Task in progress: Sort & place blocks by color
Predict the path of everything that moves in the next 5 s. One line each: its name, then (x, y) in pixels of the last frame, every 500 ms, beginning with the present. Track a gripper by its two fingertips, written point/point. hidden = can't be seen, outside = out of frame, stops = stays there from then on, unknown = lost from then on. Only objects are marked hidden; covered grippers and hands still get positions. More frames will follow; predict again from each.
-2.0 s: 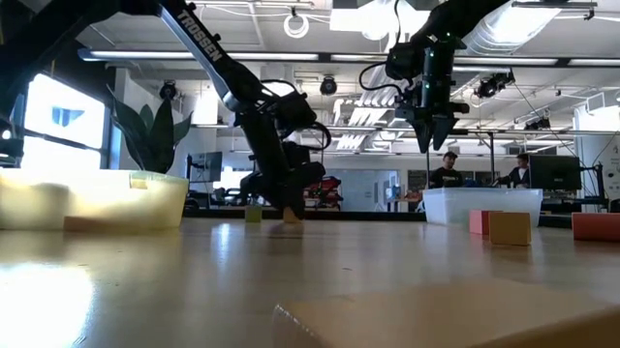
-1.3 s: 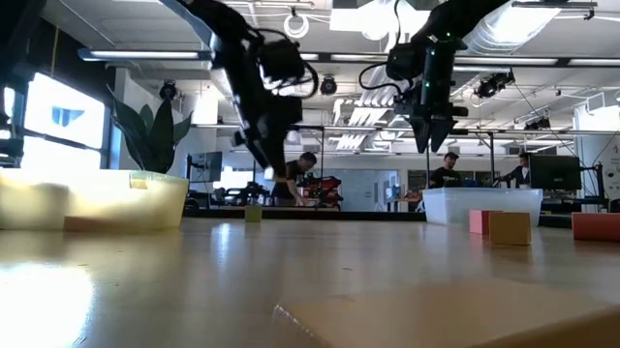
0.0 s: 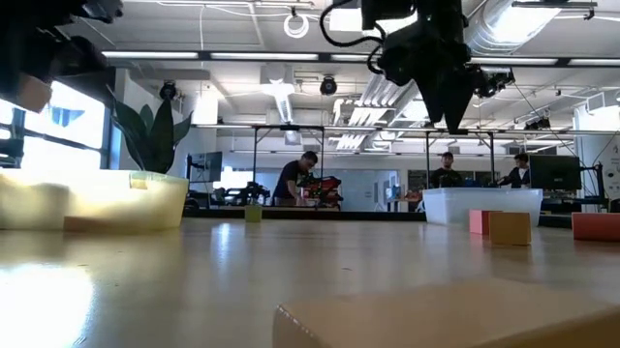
red cylinder block: (599, 227) (599, 227) (599, 227) (599, 227) (599, 227) (599, 227) (594, 227) (512, 181) (405, 107) (351, 64) (327, 27)
robot's left gripper: (49, 113)/(31, 106) outside outside outside outside (48, 75)/(1, 49) (166, 81)/(156, 72) (229, 66)/(230, 57) (262, 60)/(267, 47) (291, 61)/(298, 47) (307, 47)/(315, 29)
robot's right gripper: (438, 124)/(452, 131) (497, 105)/(507, 111) (591, 111)/(601, 112) outside outside outside outside (538, 203)/(543, 205) (410, 117)/(413, 123) (350, 73)/(352, 80) (323, 35)/(324, 43)

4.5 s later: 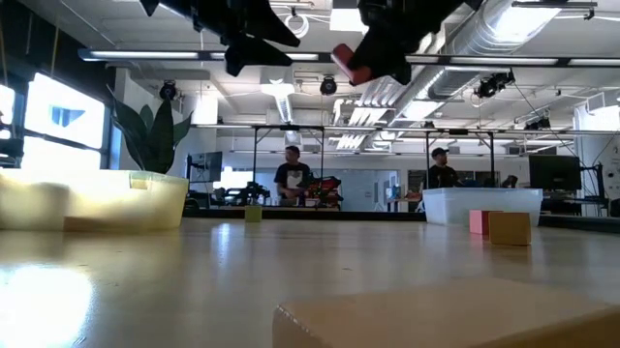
red cylinder block: (351, 64) (327, 27) (317, 23) (308, 25) (301, 37) (268, 83) (220, 115) (173, 147) (135, 173) hidden hidden
robot's left gripper: (291, 61)/(298, 47) (307, 47)/(315, 29) (312, 27)/(319, 6) (312, 26)/(318, 9) (311, 32)/(315, 24) (271, 90)/(274, 85) (187, 135)/(187, 132) (153, 149)/(152, 147) (149, 158)/(145, 157) stops
robot's right gripper: (350, 73)/(352, 80) (323, 35)/(324, 43) (313, 27)/(314, 36) (300, 26)/(301, 35) (300, 28)/(303, 43) (309, 50)/(313, 65) (316, 66)/(321, 79) (335, 95)/(341, 106) (363, 114)/(370, 126) (422, 125)/(433, 138) (466, 125)/(478, 137)

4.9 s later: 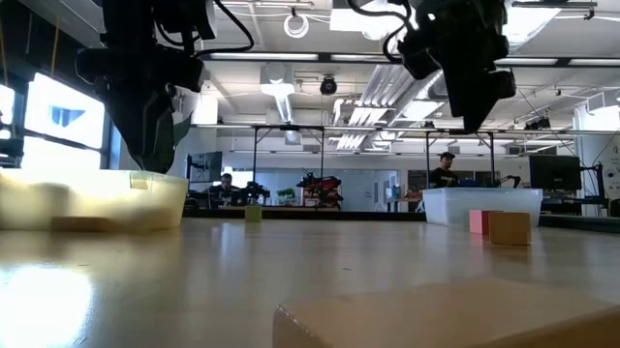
orange cube: (510, 228) (510, 228) (510, 228) (511, 227) (497, 214) (419, 153) (353, 68) (323, 22) (310, 11) (305, 14) (303, 14)
robot's left gripper: (153, 158)/(145, 157) (158, 157)/(150, 156) (160, 157)/(152, 156) (163, 156)/(155, 155) (175, 154)/(168, 153) (216, 140)/(212, 132) (279, 71)/(274, 43) (302, 31)/(292, 4) (310, 31)/(304, 20) (312, 30)/(312, 23) (312, 30)/(312, 28)
robot's right gripper: (458, 120)/(469, 133) (504, 162)/(514, 170) (514, 202)/(522, 209) (514, 223)/(522, 229) (517, 232)/(522, 234) (426, 161)/(432, 170) (352, 57)/(356, 71) (321, 6)/(326, 22) (310, 7)/(317, 21) (304, 9)/(311, 23) (301, 7)/(308, 20)

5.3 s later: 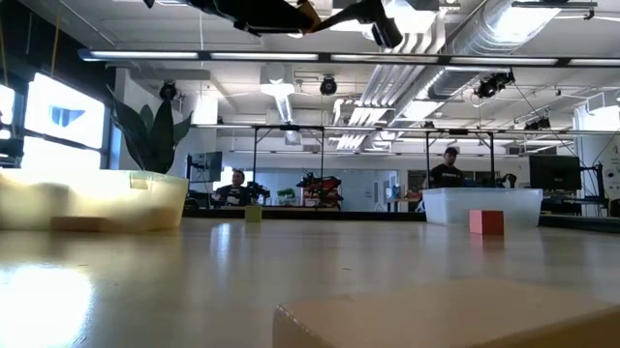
orange cube: (301, 15) (204, 29) (106, 43) hidden hidden hidden hidden hidden hidden hidden hidden
robot's left gripper: (312, 30)/(312, 29) (281, 64)/(278, 63) (160, 73)/(140, 64) outside outside outside outside (91, 118)/(49, 111) (192, 100)/(187, 104) (215, 97)/(216, 100) (215, 102)/(217, 105)
robot's right gripper: (300, 8)/(309, 25) (298, 7)/(312, 36) (315, 36)/(333, 61) (317, 32)/(335, 58) (317, 32)/(336, 58) (366, 78)/(388, 95) (423, 113)/(445, 118) (434, 125)/(454, 127) (441, 132)/(457, 131) (461, 167)/(479, 166) (477, 202)/(499, 202)

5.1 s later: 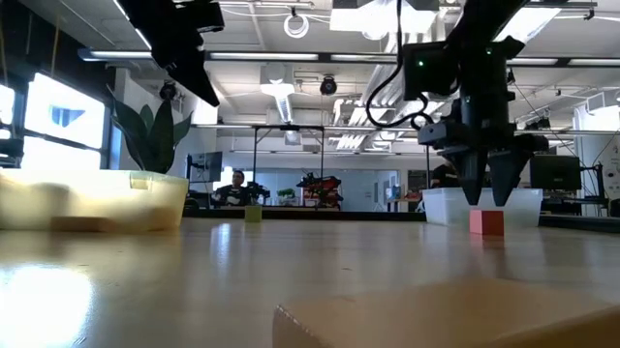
red cube: (486, 222) (452, 192) (417, 162) (375, 116) (341, 51) (323, 52) (324, 67) (328, 83) (328, 94) (322, 93) (318, 91)
robot's left gripper: (216, 102)/(218, 105) (219, 101)/(223, 104) (222, 103)/(224, 103) (238, 89)/(236, 79) (253, 71)/(263, 48) (251, 60)/(260, 31) (264, 83)/(278, 53) (306, 98)/(322, 66) (315, 112)/(332, 82) (313, 114)/(330, 85) (315, 109)/(325, 90)
robot's right gripper: (474, 206)/(497, 206) (476, 223)/(499, 224) (469, 219)/(479, 221) (373, 118)/(379, 127) (339, 49)/(344, 60) (322, 47)/(327, 58) (315, 70)/(317, 78) (330, 90)/(331, 95) (333, 109)/(334, 113) (324, 104)/(326, 108) (317, 99)/(320, 105)

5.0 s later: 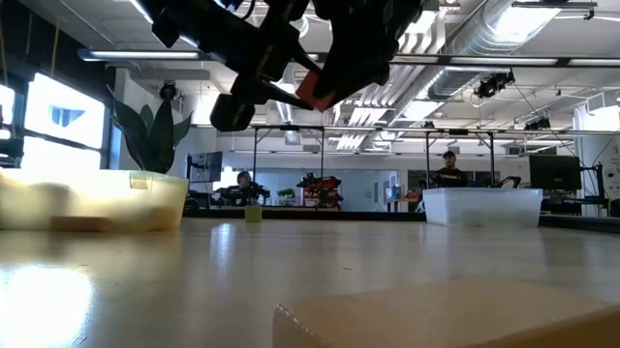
red cube: (318, 91) (308, 99) (286, 106) (262, 107) hidden hidden hidden hidden hidden hidden hidden
robot's left gripper: (315, 109)/(325, 90) (313, 111)/(323, 92) (292, 126)/(301, 110) (207, 133)/(213, 125) (130, 134)/(130, 135) (123, 136)/(118, 135) (115, 137)/(115, 133) (135, 131)/(144, 120) (144, 129)/(155, 117) stops
robot's right gripper: (317, 99)/(320, 105) (312, 94)/(321, 106) (317, 95)/(328, 111) (315, 99)/(328, 114) (325, 74)/(339, 103) outside/(371, 43) outside/(380, 25) outside/(363, 5) (512, 121)/(391, 162) outside/(445, 324) outside/(460, 345)

